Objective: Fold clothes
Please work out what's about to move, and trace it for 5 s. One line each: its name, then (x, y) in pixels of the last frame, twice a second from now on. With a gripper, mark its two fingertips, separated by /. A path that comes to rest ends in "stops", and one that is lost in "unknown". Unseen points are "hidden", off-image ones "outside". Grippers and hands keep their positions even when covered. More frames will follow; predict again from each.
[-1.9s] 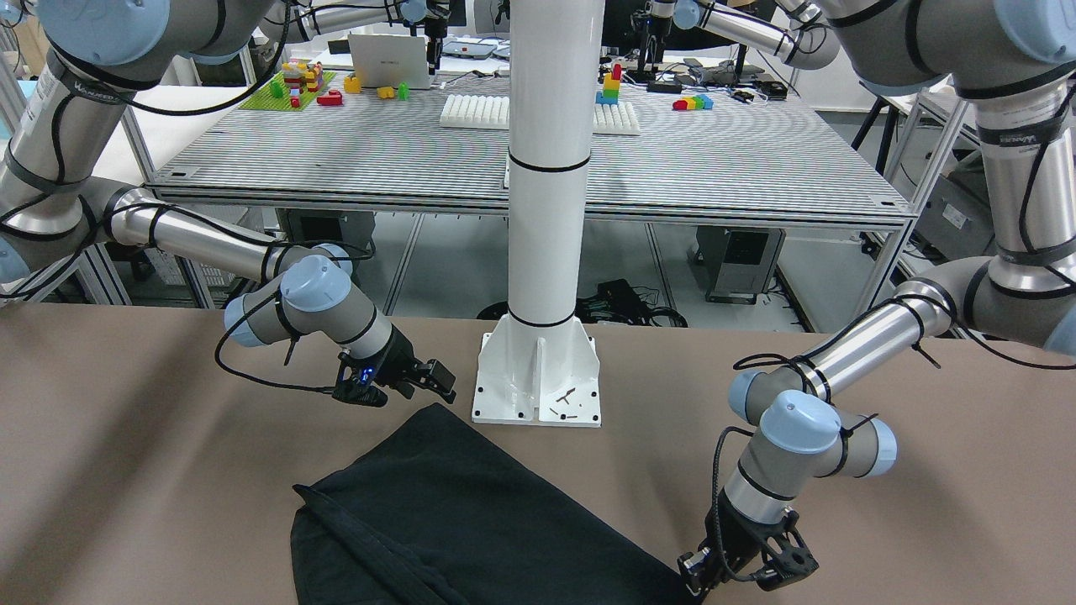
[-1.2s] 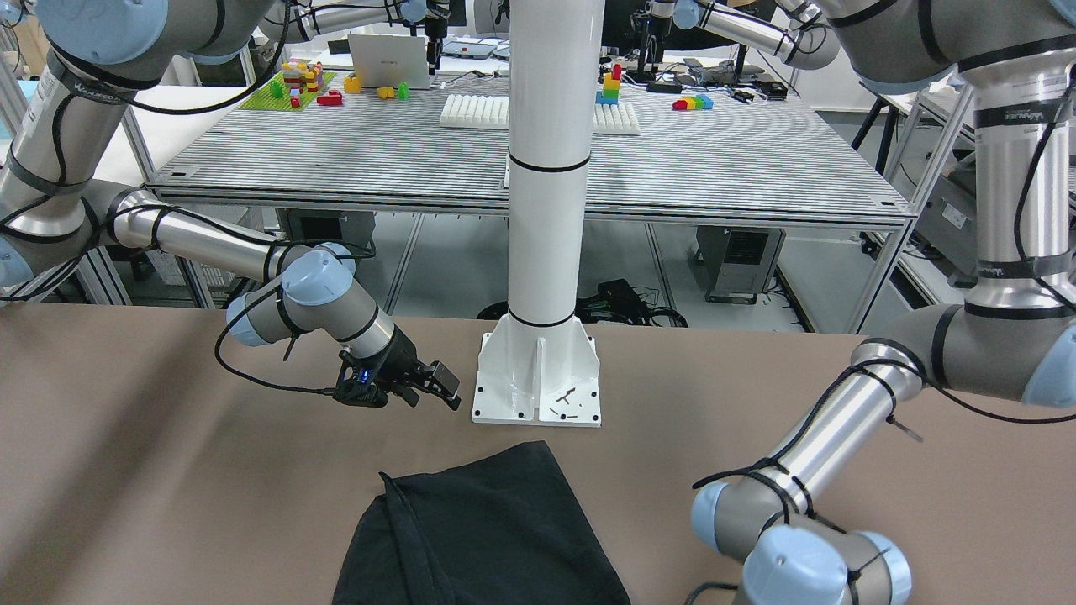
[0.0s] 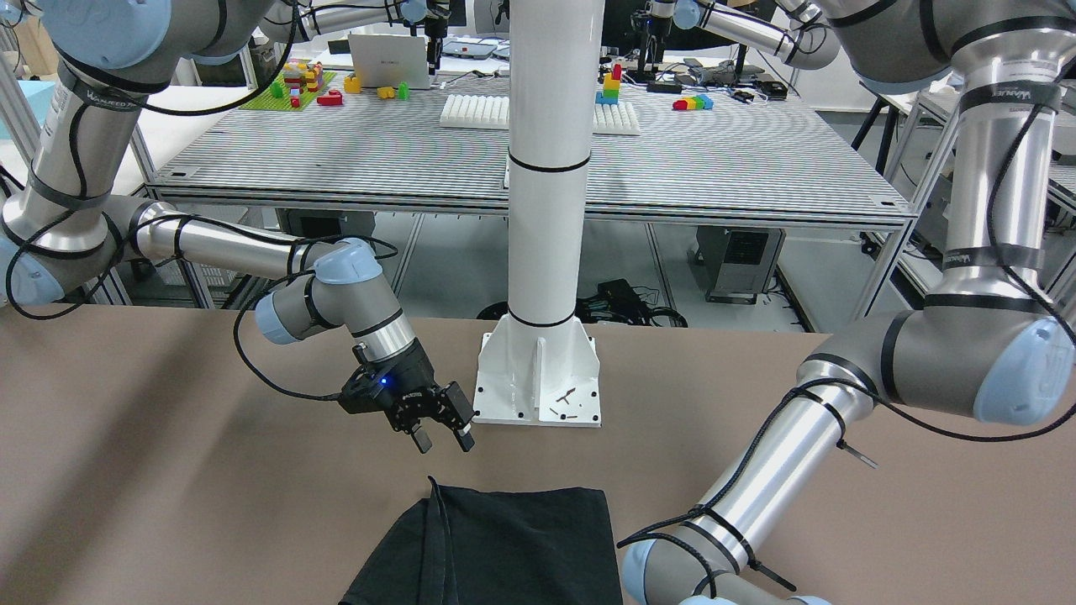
black garment: (496, 555) (496, 555) (496, 555) (495, 554) (489, 547) (482, 541) (476, 534) stops
left gripper: (424, 452)/(466, 450) (424, 467)/(458, 465) (425, 483)/(450, 480) (425, 494)/(443, 491) (419, 483)/(433, 481) (413, 473)/(424, 472) (407, 462)/(416, 462) (400, 471)/(434, 469) (396, 480)/(451, 476) (399, 486)/(451, 483) (403, 493)/(451, 489)

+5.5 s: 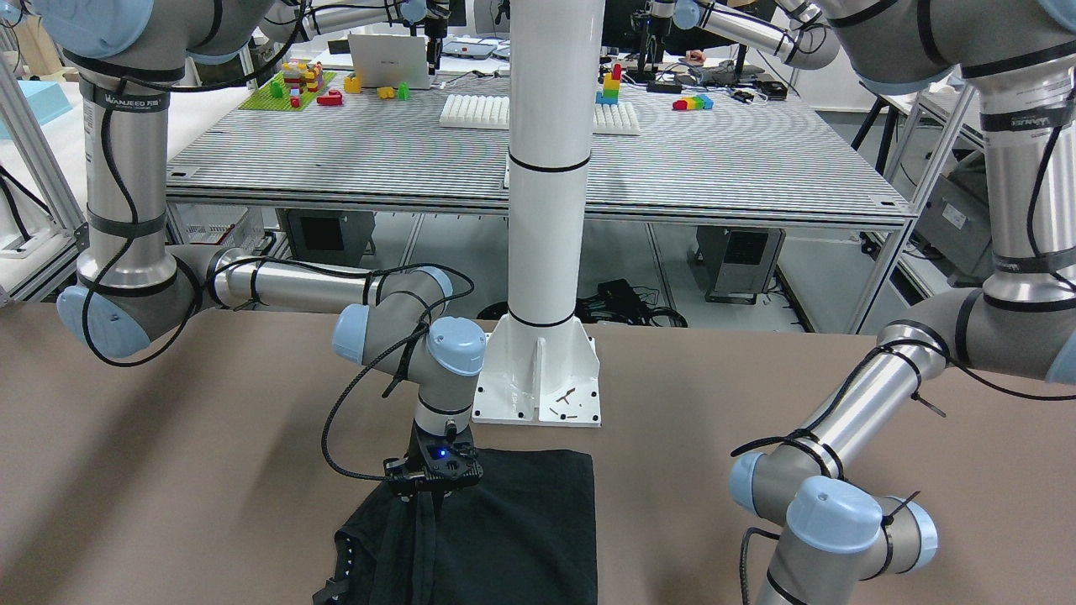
black garment: (476, 534) (476, 534) (476, 534) (476, 534) (473, 533) (460, 526) (451, 521) stops
left gripper: (407, 499)/(451, 496) (409, 495)/(450, 492) (412, 491)/(448, 489) (418, 490)/(441, 489) (418, 486)/(431, 486) (395, 466)/(406, 466) (376, 459)/(392, 460) (366, 487)/(406, 489) (351, 520)/(408, 523) (326, 565)/(387, 567) (291, 597)/(357, 598)

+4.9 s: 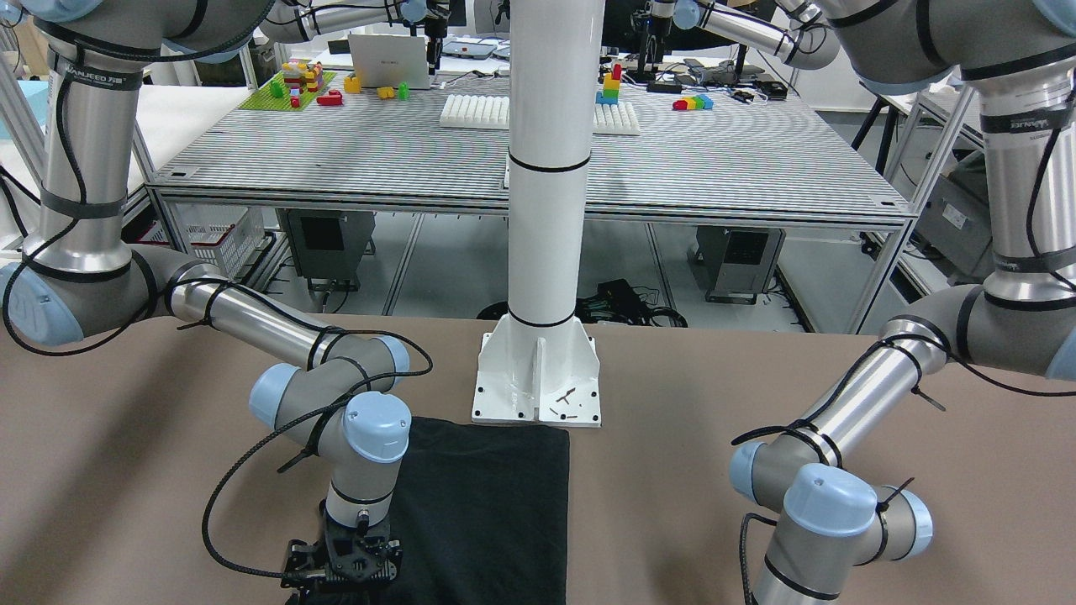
left gripper: (306, 600)/(370, 602) (241, 584)/(314, 583) (300, 528)/(351, 534) (359, 473)/(389, 485) (396, 440)/(412, 454) (401, 436)/(415, 449) (406, 432)/(417, 443) (409, 427)/(417, 433) (412, 422)/(417, 425) stops
right gripper: outside outside outside outside outside outside outside outside (631, 594)/(672, 596) (607, 531)/(639, 535) (582, 469)/(607, 474)

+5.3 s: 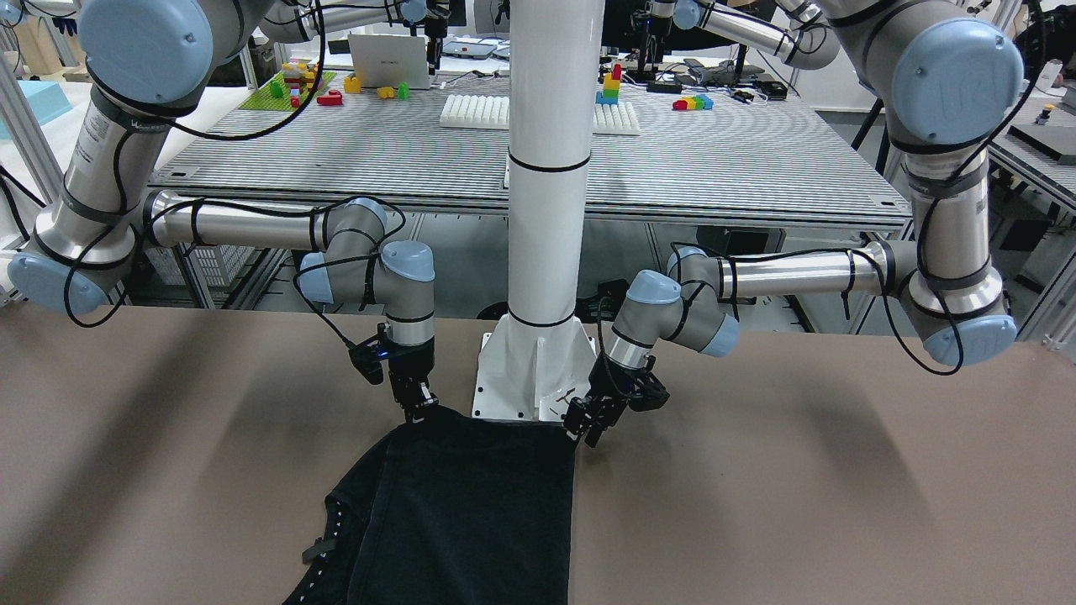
black garment: (454, 516) (454, 516) (454, 516) (456, 512) (457, 516) (454, 535) (439, 558) (428, 571) (421, 576) stops
left gripper: (414, 418)/(419, 422) (414, 418)/(419, 422) (414, 418)/(419, 422) (416, 409)/(421, 413) (411, 420)/(416, 424) (394, 464)/(399, 470) (366, 519)/(369, 526) outside outside outside outside
right gripper: (570, 437)/(590, 444) (570, 433)/(584, 438) (570, 429)/(578, 433) (572, 418)/(579, 421) (579, 428)/(586, 432) (586, 477)/(593, 481) (567, 545)/(575, 548) outside outside outside outside

